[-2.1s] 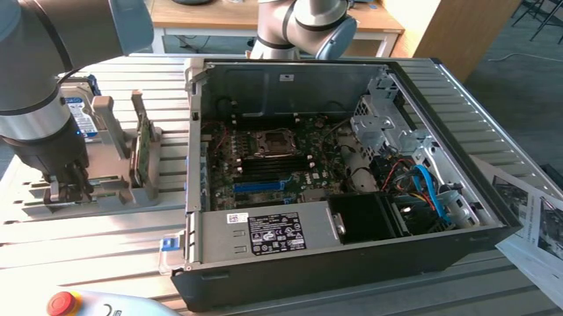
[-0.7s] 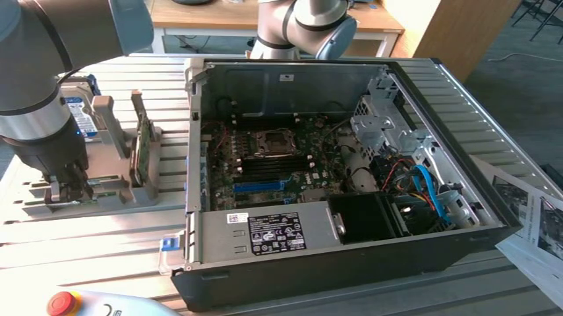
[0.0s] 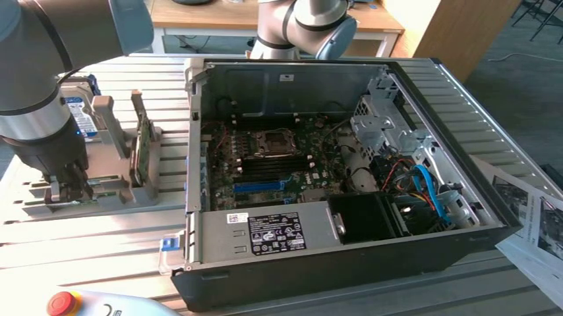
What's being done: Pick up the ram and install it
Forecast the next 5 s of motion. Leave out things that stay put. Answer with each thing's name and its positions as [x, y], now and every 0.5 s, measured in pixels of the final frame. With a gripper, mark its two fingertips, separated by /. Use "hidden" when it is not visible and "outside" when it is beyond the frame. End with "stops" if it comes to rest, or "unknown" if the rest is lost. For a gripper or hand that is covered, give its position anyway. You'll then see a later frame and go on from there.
green RAM stick: [74, 201] [73, 200] [72, 199] [71, 197] [69, 195] [67, 194] [66, 192] [64, 190] [62, 189] [60, 186] [56, 182]
gripper: [85, 196]/[85, 197] [85, 196]/[85, 197] [84, 194]/[84, 195] [83, 193]/[83, 194] [82, 192]/[82, 193] [81, 190]/[81, 191] [80, 189]/[80, 189] [78, 186]/[78, 187] [76, 184]/[76, 185] [74, 181]/[74, 182] [72, 178]/[72, 178]

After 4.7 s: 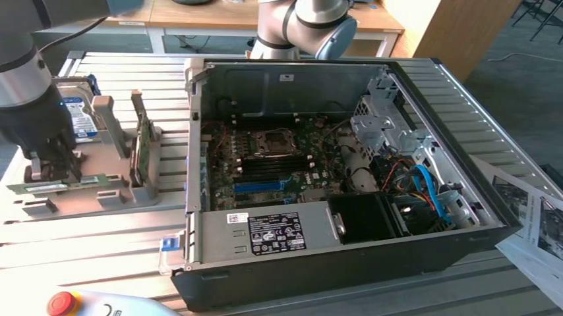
green RAM stick: [58, 184] [55, 181] [52, 178] [49, 174] [46, 169] [42, 164] [39, 160] [36, 155] [31, 148] [27, 142] [23, 136]
gripper: [73, 180]/[73, 180] [71, 176]/[71, 177] [69, 173]/[68, 174] [66, 169]/[65, 169] [63, 164]/[62, 165] [59, 159]/[59, 160] [56, 155]/[56, 156] [53, 150]/[52, 151] [49, 144]/[48, 145] [45, 138]/[44, 139] [40, 132]/[40, 133]

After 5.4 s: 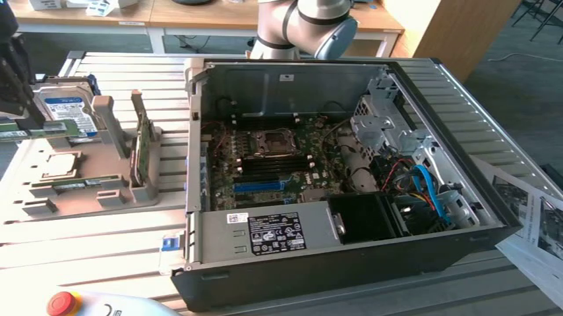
green RAM stick: [19, 132] [15, 125] [13, 122] [14, 122] [19, 122] [25, 123] [33, 123] [40, 124] [44, 124] [48, 124] [52, 124]
gripper: [36, 126]/[36, 127] [31, 119]/[30, 120] [30, 118]/[30, 119] [31, 118]/[30, 119] [35, 118]/[34, 119] [40, 119]/[39, 119] [47, 119]/[47, 120] [57, 119]/[57, 120] [66, 119]/[66, 120] stops

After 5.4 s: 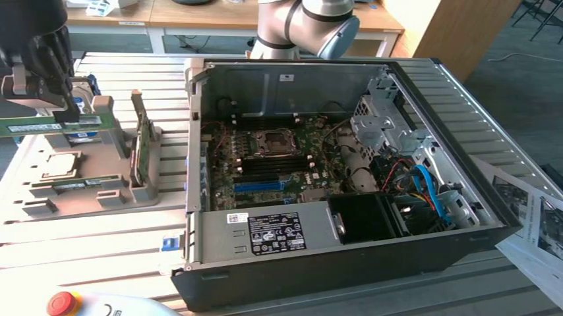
green RAM stick: [55, 125] [60, 125] [67, 124] [75, 124] [90, 124] [105, 124] [119, 124] [131, 124] [144, 124] [157, 125] [170, 125]
gripper: [69, 119]/[69, 120] [74, 119]/[74, 120] [83, 119]/[82, 120] [94, 118]/[94, 119] [107, 118]/[107, 119] [120, 118]/[120, 119] [133, 119]/[133, 120] [146, 119]/[146, 120] [161, 119]/[161, 120] [173, 119]/[173, 120] [185, 119]/[185, 120]

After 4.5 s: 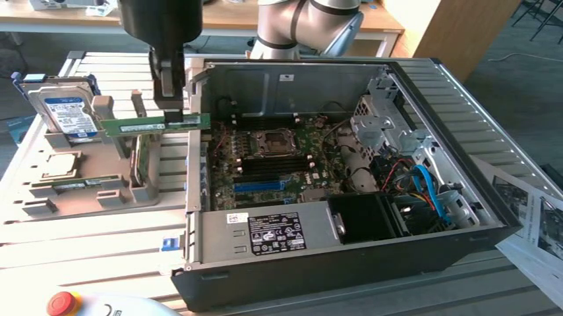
green RAM stick: [157, 125] [170, 125] [182, 126] [195, 126] [208, 126] [218, 126] [230, 127] [241, 127] [248, 127] [251, 127] [253, 127]
gripper: [173, 119]/[173, 120] [185, 119]/[185, 120] [197, 120]/[197, 121] [210, 120]/[210, 121] [222, 121]/[222, 121] [233, 121]/[234, 122] [245, 121]/[245, 122] [256, 122]/[256, 123] [263, 122]/[264, 123] [266, 122]/[267, 123] [269, 122]/[269, 122]

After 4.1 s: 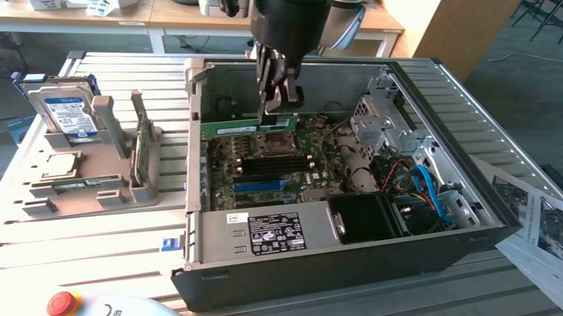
green RAM stick: [250, 127] [252, 127] [253, 127] [255, 127] [256, 126] [258, 126] [260, 127] [261, 127] [263, 127] [266, 127] [269, 128]
gripper: [264, 122]/[264, 123] [267, 122]/[267, 123] [270, 121]/[270, 122] [271, 121]/[271, 122] [271, 121]/[271, 122] [272, 121]/[272, 122] [274, 121]/[275, 122] [276, 121]/[276, 122] [276, 121]/[276, 122] [280, 122]/[280, 123] [285, 123]/[285, 123]

